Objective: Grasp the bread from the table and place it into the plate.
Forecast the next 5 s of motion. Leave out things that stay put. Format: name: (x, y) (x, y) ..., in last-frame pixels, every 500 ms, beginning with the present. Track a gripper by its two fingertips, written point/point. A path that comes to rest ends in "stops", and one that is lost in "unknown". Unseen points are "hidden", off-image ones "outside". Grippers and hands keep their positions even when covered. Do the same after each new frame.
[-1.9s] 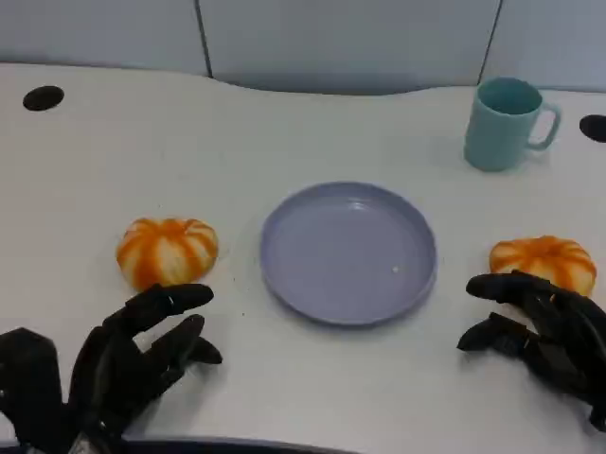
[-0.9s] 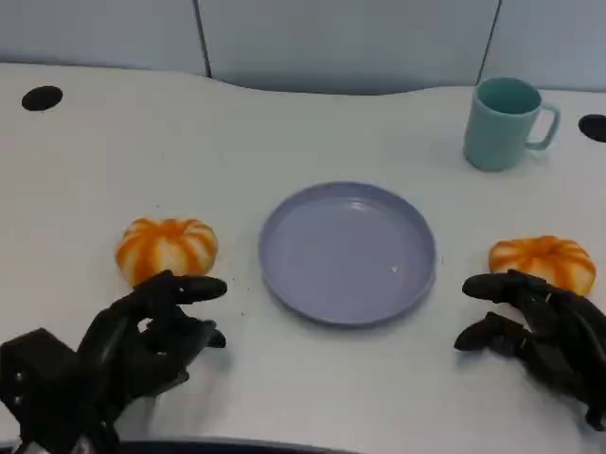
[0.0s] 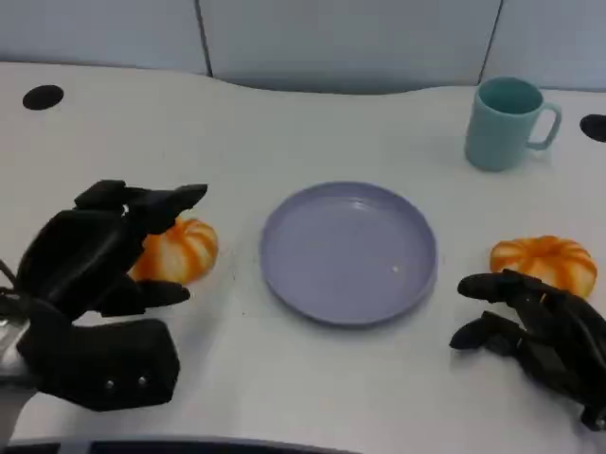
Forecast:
orange striped bread roll: (168, 253) (168, 253) (168, 253) (168, 253) (168, 253) (169, 253) (170, 254) (175, 258) (177, 259) (181, 245) (191, 203)
left gripper: (187, 294)/(205, 189) (172, 285)/(188, 184) (157, 276)/(170, 180) (153, 280)/(173, 184) (156, 286)/(178, 199) (161, 293)/(179, 213) (165, 299)/(180, 226) (166, 299)/(182, 229) (165, 299)/(180, 231) (169, 287)/(182, 217) (178, 249)/(192, 178)
right gripper: (452, 344)/(459, 288) (450, 346)/(458, 288) (449, 347)/(456, 288) (448, 347)/(455, 288) (448, 347)/(455, 288) (448, 350)/(456, 292) (449, 353)/(457, 296) stops

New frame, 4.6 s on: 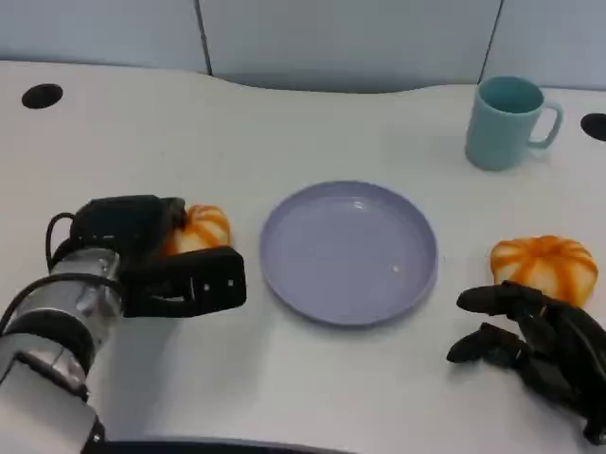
orange striped bread roll: (182, 241) (194, 193) (269, 162) (323, 172) (342, 197) (347, 215) (353, 215) (365, 203) (360, 207) (355, 204) (350, 202)
left gripper: (170, 284)/(183, 214) (180, 240)/(195, 170) (248, 210)/(271, 137) (297, 219)/(328, 144) (318, 239)/(349, 169) (325, 256)/(357, 191) (330, 257)/(361, 196) (338, 251)/(370, 196) (334, 248)/(363, 198) (329, 242)/(356, 194) (323, 236)/(349, 190)
right gripper: (448, 358)/(458, 302) (448, 354)/(458, 298) (447, 351)/(458, 295) (445, 348)/(457, 294) (440, 348)/(453, 293) (437, 350)/(449, 294) (436, 350)/(449, 294) (435, 349)/(448, 293) stops

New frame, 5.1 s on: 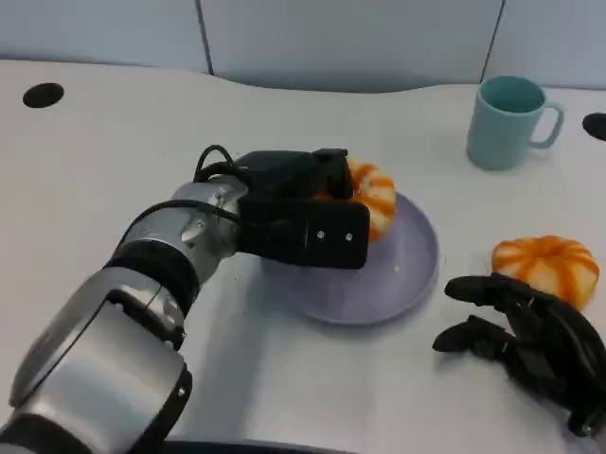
orange striped bread roll: (349, 201) (338, 226) (342, 244) stops
left gripper: (322, 235)/(347, 189) (320, 238)/(344, 195) (320, 237)/(346, 191) (318, 225)/(342, 176) (315, 212)/(335, 160) (306, 195)/(325, 142) (276, 189)/(282, 131) (247, 208)/(231, 148) (223, 254)/(212, 198) (195, 289)/(200, 251) (181, 302)/(195, 284)

